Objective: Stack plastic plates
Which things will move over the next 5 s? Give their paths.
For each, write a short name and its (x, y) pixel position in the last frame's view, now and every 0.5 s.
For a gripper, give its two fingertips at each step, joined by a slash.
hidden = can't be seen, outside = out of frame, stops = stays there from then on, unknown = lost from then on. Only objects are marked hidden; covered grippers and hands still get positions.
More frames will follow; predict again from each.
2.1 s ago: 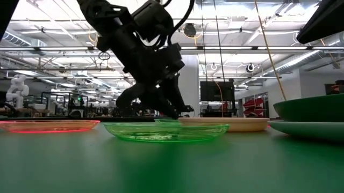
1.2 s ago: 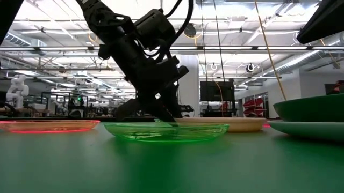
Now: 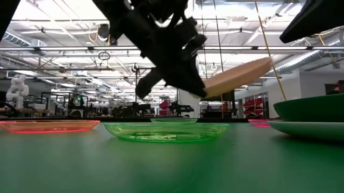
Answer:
peach plastic plate: (236, 78) (246, 58) (248, 57) (250, 55) (252, 55) (251, 57) (250, 58) stops
robot's left gripper: (207, 96)/(206, 96) (220, 76)/(220, 76) (221, 73)/(220, 74) (219, 74)/(218, 75) (218, 75)/(217, 75) stops
robot's right gripper: (279, 51)/(279, 51) (300, 37)/(300, 37) (322, 7)/(320, 8) (309, 16)/(295, 21) (300, 34)/(283, 40) (297, 37)/(289, 40) (297, 42)/(288, 44) (298, 43)/(290, 46) (301, 42)/(292, 45) (296, 45)/(282, 50) (295, 46)/(293, 47)

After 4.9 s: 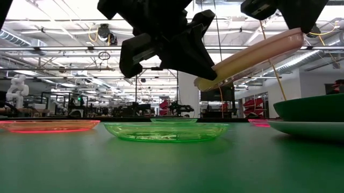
peach plastic plate: (250, 60) (253, 60) (259, 61) (284, 58) (305, 54) (325, 48) (336, 66) (339, 91) hidden hidden hidden
robot's left gripper: (217, 76)/(216, 77) (218, 75)/(217, 76) (226, 65)/(224, 68) (243, 36)/(242, 38) (241, 27)/(243, 24) (233, 41)/(235, 39) (232, 43)/(233, 41) (230, 45)/(231, 43) (230, 46)/(231, 44) (227, 49)/(227, 47) (211, 63)/(209, 62)
robot's right gripper: (296, 46)/(290, 48) (294, 47)/(294, 47) (296, 47)/(296, 48) (322, 45)/(322, 45) outside outside outside outside outside outside outside/(343, 30)

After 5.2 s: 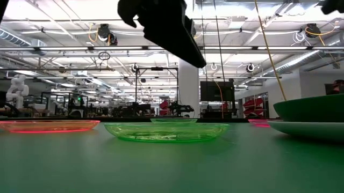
translucent orange plate: (49, 126) (49, 126) (49, 126) (49, 126) (49, 126) (49, 126) (49, 126) (49, 126) (49, 126) (49, 125) (57, 119)
robot's left gripper: (205, 66)/(202, 66) (169, 89)/(162, 93) (141, 100)/(134, 106) (110, 72)/(105, 75) (89, 72)/(83, 74) (70, 88)/(59, 95) (58, 104)/(48, 114) (49, 121)/(42, 128) (41, 127)/(38, 131) (45, 133)/(42, 136) (46, 133)/(46, 133)
robot's right gripper: (334, 22)/(321, 24) (313, 17)/(304, 18) (306, 21)/(298, 20) (296, 28)/(290, 26) (292, 27)/(287, 25) (292, 22)/(286, 21) stops

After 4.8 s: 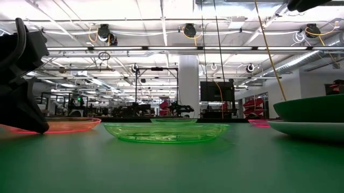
translucent orange plate: (50, 125) (71, 107) (135, 44) (202, 16) (249, 3) (307, 9) (337, 58) (338, 81) hidden hidden hidden
robot's left gripper: (45, 133)/(44, 134) (63, 113)/(63, 114) (126, 45)/(126, 45) outside outside outside outside outside outside (275, 73)/(274, 71) (195, 33)/(195, 33)
robot's right gripper: (292, 21)/(286, 20) (290, 17)/(284, 17) (296, 6)/(288, 8) outside outside outside outside outside outside outside/(343, 4) (343, 28)/(335, 29)

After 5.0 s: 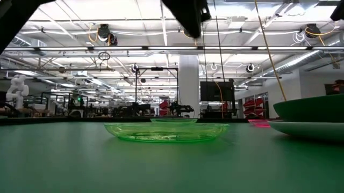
translucent green plate: (174, 122) (174, 122) (174, 122) (174, 122) (174, 122) (174, 122) (174, 122) (174, 122) (181, 122) (193, 99) (213, 72)
robot's left gripper: (196, 41)/(196, 40) (155, 58)/(155, 57) (138, 55)/(138, 55) (135, 62)/(135, 62) (139, 75)/(139, 75) (141, 75)/(141, 75) (141, 76)/(141, 76) (141, 76)/(141, 76) (141, 76)/(141, 76) (141, 76)/(141, 76) (139, 72)/(139, 72)
robot's right gripper: (343, 27)/(335, 28) (319, 29)/(314, 29) (250, 49)/(249, 47) (203, 75)/(203, 74) (191, 97)/(191, 96) (183, 120)/(183, 118) (182, 125)/(181, 120) (184, 129)/(184, 126) (186, 128)/(186, 128) (195, 100)/(195, 100) (220, 70)/(219, 70)

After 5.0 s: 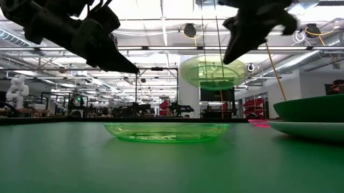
translucent green plate: (213, 72) (254, 55) (309, 46) (338, 78) (341, 94) hidden hidden hidden hidden hidden hidden
robot's left gripper: (139, 72)/(139, 72) (133, 57)/(133, 57) (130, 50)/(130, 50) (128, 59)/(128, 58) (157, 68)/(157, 68) (158, 68)/(158, 68) (158, 68)/(158, 68) (158, 68)/(158, 68) (157, 68)/(157, 68) (158, 70)/(157, 70) (151, 77)/(151, 76)
robot's right gripper: (220, 70)/(219, 70) (265, 48)/(265, 48) outside outside outside outside outside (280, 92)/(277, 86) (273, 115)/(273, 112) (265, 122)/(268, 118) (264, 133)/(266, 127)

